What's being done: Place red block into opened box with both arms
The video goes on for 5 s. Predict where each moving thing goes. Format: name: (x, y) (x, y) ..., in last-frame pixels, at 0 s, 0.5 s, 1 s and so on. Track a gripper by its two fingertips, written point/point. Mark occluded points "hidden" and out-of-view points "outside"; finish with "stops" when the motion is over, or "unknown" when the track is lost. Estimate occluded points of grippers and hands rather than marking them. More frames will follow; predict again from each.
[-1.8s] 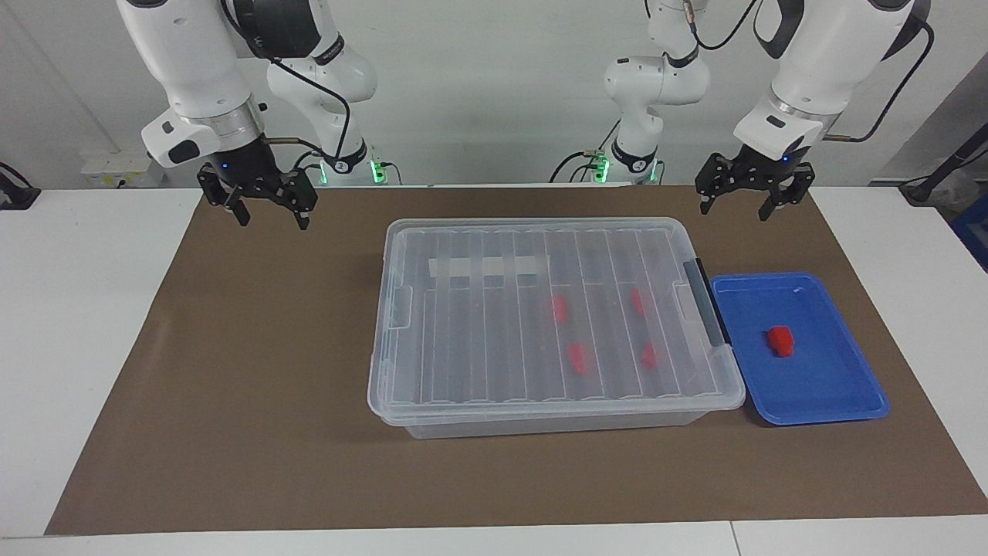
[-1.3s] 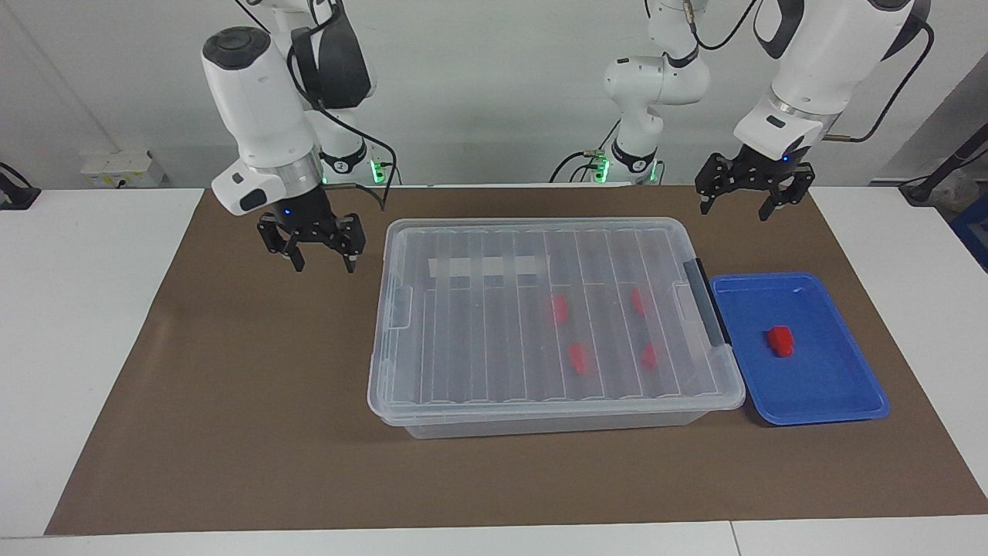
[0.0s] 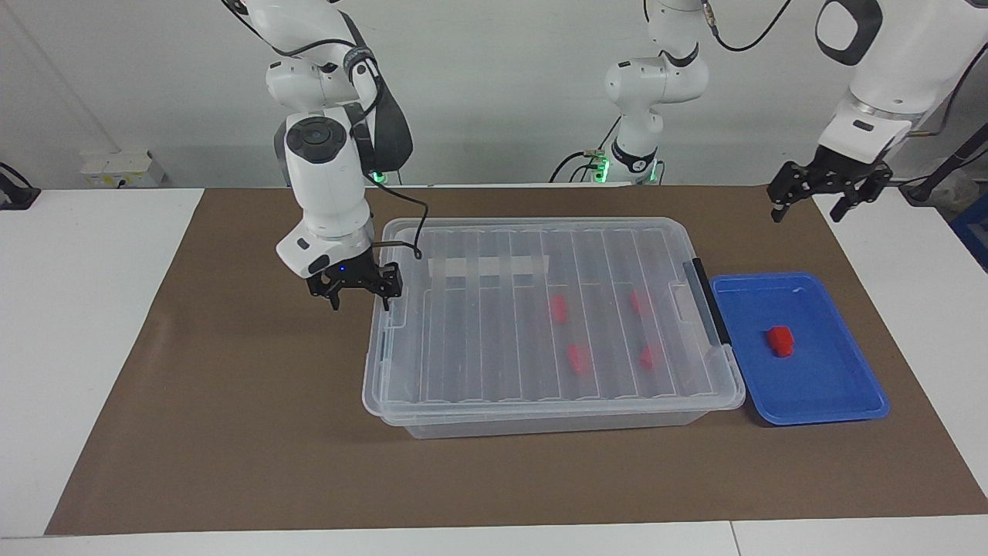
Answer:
clear plastic lid: (542, 312) (489, 313) (451, 314) (426, 314) (413, 314) stops
red block: (781, 340) (781, 340) (781, 340) (781, 340) (782, 341) (791, 331) (787, 305) (705, 288) (650, 293) (639, 297) (628, 305)
robot's left gripper: (797, 222)/(852, 221) (782, 309)/(832, 308) (783, 326)/(828, 325) (766, 335)/(807, 334) (773, 338)/(792, 338) (775, 334)/(791, 333) (794, 292)/(810, 292) (681, 285)/(696, 280) (629, 296)/(643, 291) (628, 295)/(642, 291) (623, 301)/(636, 296)
robot's right gripper: (331, 305)/(378, 305) (282, 312)/(333, 303) (242, 318)/(293, 301) (221, 319)/(273, 300) (215, 319)/(267, 299) (229, 285)/(285, 274) (251, 253)/(309, 254) (258, 224)/(312, 229) (249, 215)/(305, 220) stops

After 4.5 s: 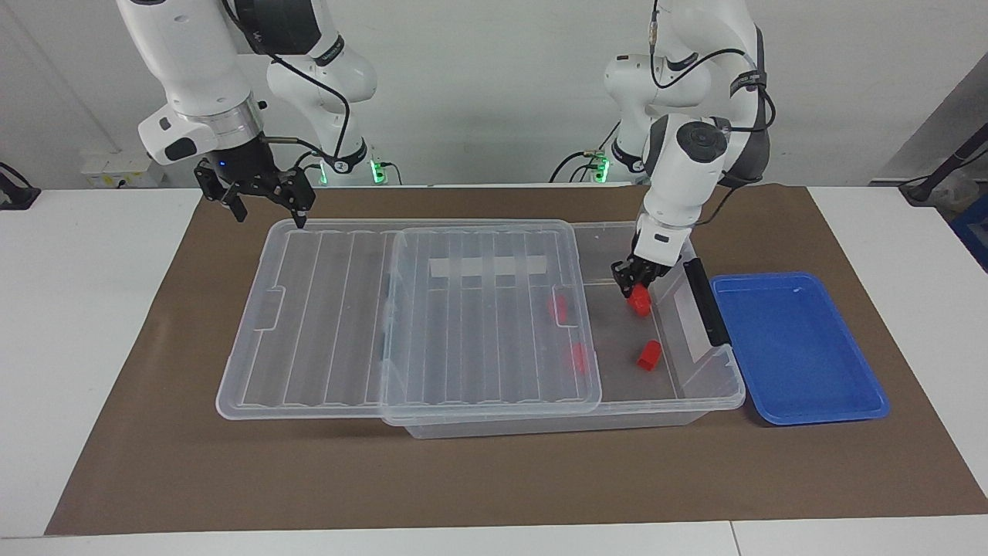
clear plastic lid: (412, 314) (412, 314) (412, 314) (412, 314) (412, 314) (412, 314) (425, 314) (476, 313) (527, 312) (542, 312) (546, 312)
red block: (639, 297) (627, 306) (617, 317) (612, 325) stops
robot's left gripper: (627, 296)/(641, 291) (621, 301)/(634, 297) (607, 317)/(620, 314) (602, 325)/(616, 322) (596, 326)/(626, 319) (626, 300)/(658, 290) (718, 267)/(754, 260) (786, 254)/(836, 254) (787, 249)/(838, 249) (770, 208)/(827, 211) (732, 204)/(788, 211)
robot's right gripper: (245, 217)/(300, 224) (245, 217)/(300, 224) (244, 220)/(299, 227) (231, 248)/(285, 255) (207, 291)/(230, 295) (222, 313)/(223, 313) (239, 320)/(240, 320) (304, 318)/(304, 318) (359, 309)/(360, 308) (369, 308)/(370, 308) (372, 307)/(373, 307)

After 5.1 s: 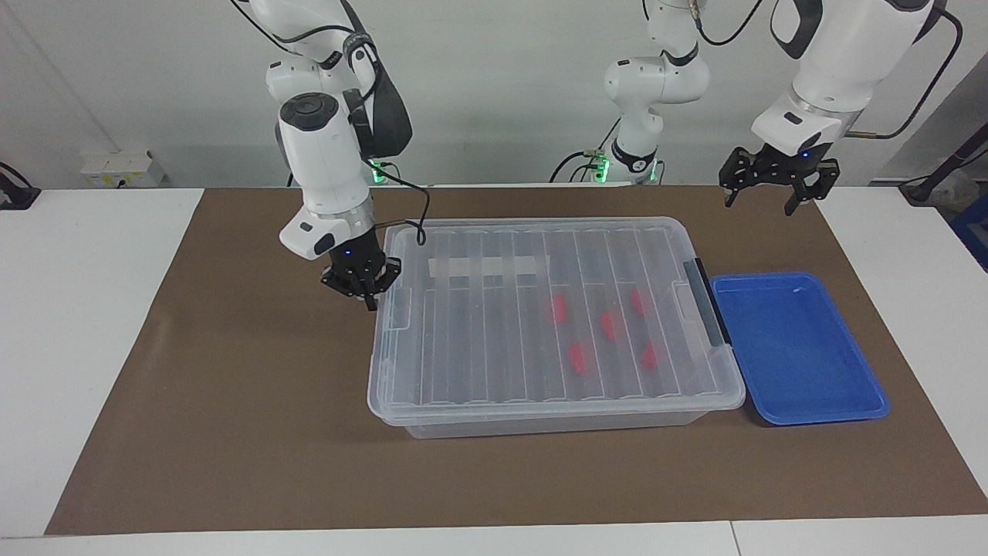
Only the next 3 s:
robot's right gripper: (371, 307)/(372, 307) (341, 278)/(343, 278) (275, 249)/(315, 254) (243, 217)/(296, 225) (246, 208)/(299, 217) stops

